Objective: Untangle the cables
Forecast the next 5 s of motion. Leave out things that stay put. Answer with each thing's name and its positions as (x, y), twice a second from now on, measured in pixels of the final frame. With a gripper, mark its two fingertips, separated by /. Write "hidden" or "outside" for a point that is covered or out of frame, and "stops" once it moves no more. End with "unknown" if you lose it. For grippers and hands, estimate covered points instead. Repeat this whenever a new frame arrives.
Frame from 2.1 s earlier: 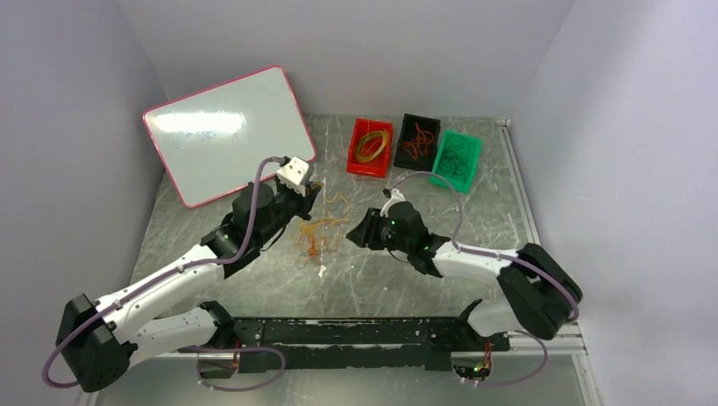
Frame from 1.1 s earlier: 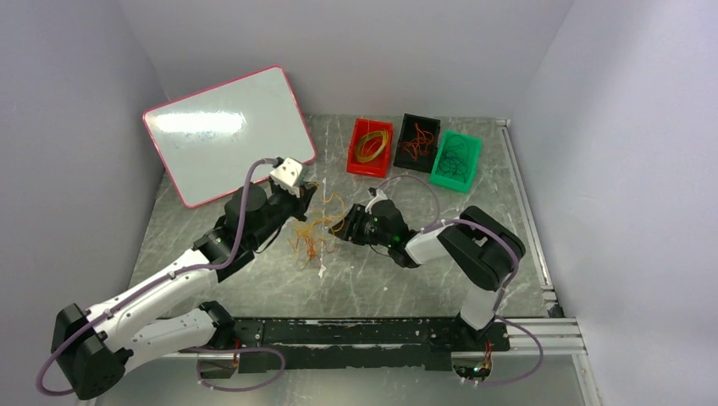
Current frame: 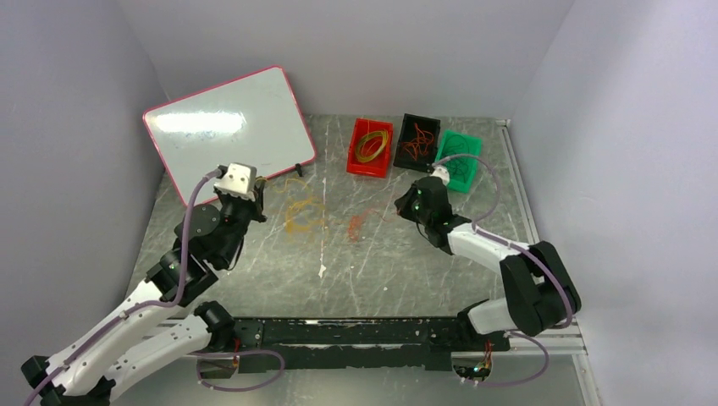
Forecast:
orange cable: (361, 222) (375, 180) (364, 182) (365, 182) (370, 184) (371, 186) (364, 185) (361, 183) (366, 162) (417, 108) (435, 101)
long yellow cable: (300, 209) (328, 230) (330, 239) (332, 261) (336, 253) (338, 239) (336, 242) (329, 249) (339, 241) stops
short yellow cable: (303, 222) (327, 238) (327, 250) (328, 266) (331, 263) (331, 254) (324, 255) stops
robot's left gripper: (263, 176)/(264, 176) (289, 202)/(304, 211) (291, 196)/(317, 223) (322, 231)/(331, 262) (295, 220)/(309, 251) (305, 219)/(313, 254) (326, 195)/(344, 227) (347, 193)/(357, 213) (351, 207)/(351, 208) (336, 218)/(336, 219) (331, 220)/(332, 221)
robot's right gripper: (397, 202)/(397, 202) (387, 155)/(387, 155) (375, 143)/(375, 143) (377, 145)/(377, 145) (382, 145)/(382, 145) (381, 146)/(381, 146) (373, 150)/(373, 150) (370, 149)/(370, 149) (384, 117)/(384, 117) (448, 41)/(448, 41) (452, 37)/(452, 37)

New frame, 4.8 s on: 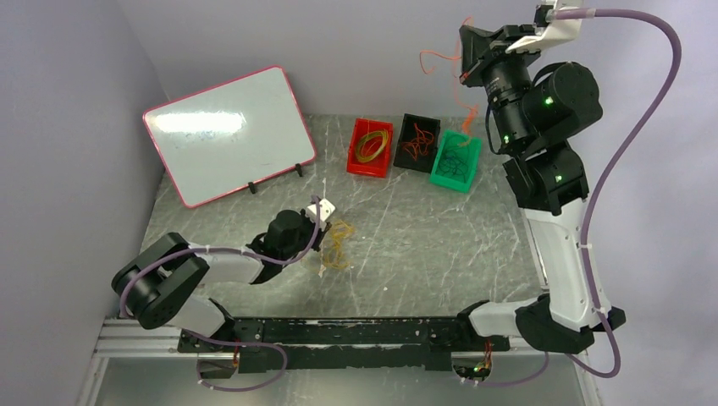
orange cable: (459, 87) (407, 119) (424, 129) (416, 128) (425, 110) (410, 114) (389, 118) (372, 124) stops
robot's left gripper: (331, 224)/(332, 224) (332, 217)/(333, 217) (331, 217)/(331, 218) (329, 217)/(335, 223) (332, 205)/(348, 228) (334, 180)/(353, 210) (346, 177)/(364, 207) (352, 170)/(371, 193) (366, 170)/(380, 191) (377, 165)/(391, 186) (385, 176)/(386, 179)
robot's right gripper: (465, 26)/(465, 26) (436, 55)/(436, 55) (437, 74)/(437, 74) (438, 80)/(438, 80) (439, 64)/(439, 64) (436, 54)/(436, 54) (414, 70)/(414, 70) (389, 73)/(389, 73) (384, 70)/(384, 70) (386, 66)/(386, 66) (387, 65)/(387, 65)

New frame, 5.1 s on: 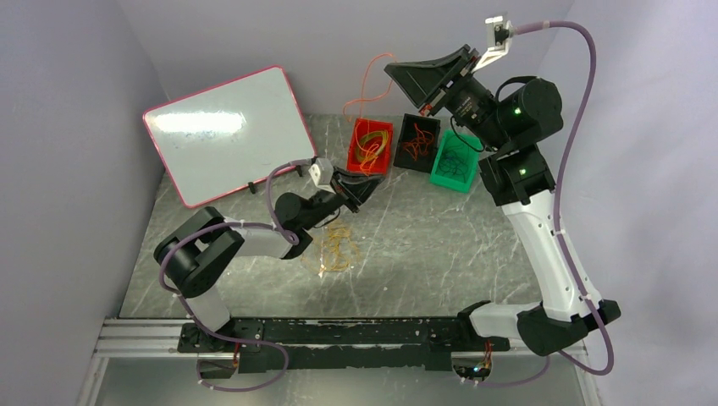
orange cable: (368, 122) (386, 99) (412, 94) (435, 113) (427, 117) (482, 86) (463, 95) (457, 81) (452, 78) (447, 85) (440, 94)
robot's left gripper: (385, 177)/(386, 178) (357, 194)/(357, 195) (322, 194)/(323, 194) (288, 197)/(289, 197) (307, 188)/(309, 188) (310, 171)/(331, 184) (290, 166)/(317, 176) (287, 169)/(315, 179) stops
robot's right gripper: (388, 64)/(388, 64) (435, 30)/(435, 30) (490, 26)/(490, 26) (567, 37)/(567, 37) (512, 37)/(512, 37) (493, 38)/(493, 38) (504, 18)/(504, 18) outside (471, 13)/(471, 13) outside (454, 29)/(454, 29)

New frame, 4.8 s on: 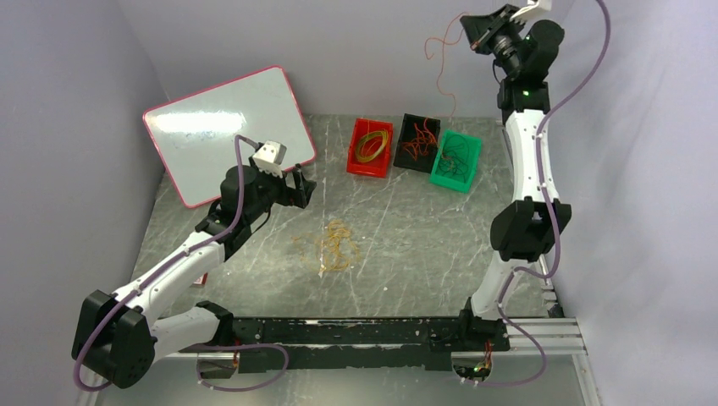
orange cable: (444, 90) (430, 103) (420, 126) (420, 136) (420, 141) stops
robot's left gripper: (286, 173)/(314, 182) (286, 173)/(314, 182) (286, 173)/(314, 183) (286, 173)/(314, 183) (286, 174)/(314, 183) (286, 174)/(314, 184) (286, 175)/(314, 184) (287, 175)/(316, 183) (284, 177)/(313, 183) (278, 175)/(309, 181) (278, 188)/(307, 192)
robot's right gripper: (462, 19)/(462, 19) (449, 40)/(449, 40) (432, 86)/(432, 86) (425, 123)/(425, 123) (428, 119)/(428, 119) (418, 140)/(425, 141) (424, 109)/(435, 111) (414, 131)/(419, 132) (412, 147)/(420, 147) (369, 190)/(383, 188) (344, 235)/(357, 230)

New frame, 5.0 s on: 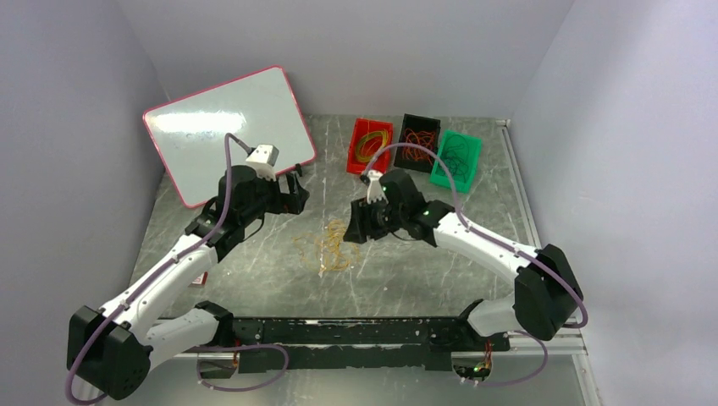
long yellow cable: (338, 247) (338, 247) (337, 242) (346, 192) (341, 153) (329, 141) (324, 142) (323, 142) (343, 132) (363, 139) (387, 161)
short yellow cable: (317, 250) (317, 250) (316, 248) (347, 218) (347, 203) (333, 202) (330, 203) (327, 204) (321, 220) (304, 238) (290, 246)
robot's left gripper: (278, 188)/(307, 192) (280, 190)/(309, 194) (283, 189)/(310, 194) (281, 180)/(307, 194) (300, 189)/(319, 212) (302, 183)/(325, 207) (316, 159)/(337, 184) (336, 159)/(346, 174) (326, 171)/(327, 172) (273, 194)/(274, 194) (247, 222)/(247, 222)
robot's right gripper: (344, 238)/(357, 233) (348, 254)/(356, 252) (352, 224)/(352, 224) (348, 143)/(348, 143) (343, 122)/(343, 122) (331, 91)/(331, 91) (324, 96)/(324, 96) (322, 98)/(322, 98) (363, 65)/(363, 65) (496, 23)/(496, 23) (589, 21)/(589, 21)

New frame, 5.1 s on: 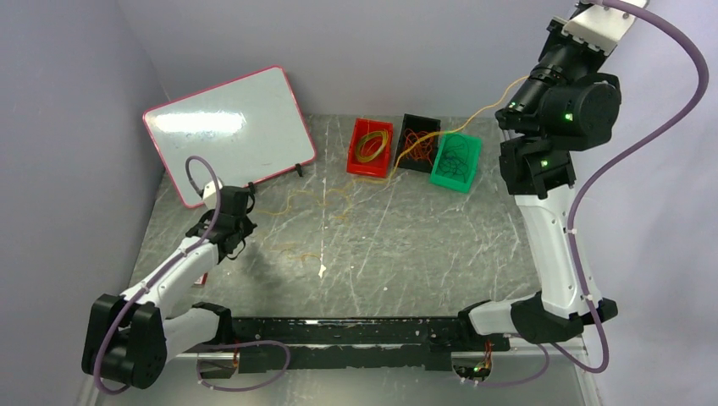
long yellow cable: (395, 168) (452, 149) (451, 133) (449, 116) (449, 112) (435, 106) (414, 110) (413, 108) (392, 116) (382, 125) (383, 124)
short yellow cable: (287, 247) (278, 236) (290, 230) (302, 223) (310, 248) (305, 258) stops
robot's left gripper: (243, 226)/(243, 225) (228, 231)/(228, 230) (232, 225)/(232, 225) (281, 199)/(282, 199) (301, 214)/(325, 225) (315, 167)/(339, 189) (378, 144)/(398, 174) (391, 150)/(392, 151) (360, 121)/(361, 121) (369, 90)/(370, 90) (377, 88)/(377, 88)
robot's right gripper: (604, 18)/(604, 18) (635, 9)/(635, 9) outside outside outside outside outside outside (436, 46)/(436, 46) (428, 102)/(428, 102) (425, 117)/(425, 117)

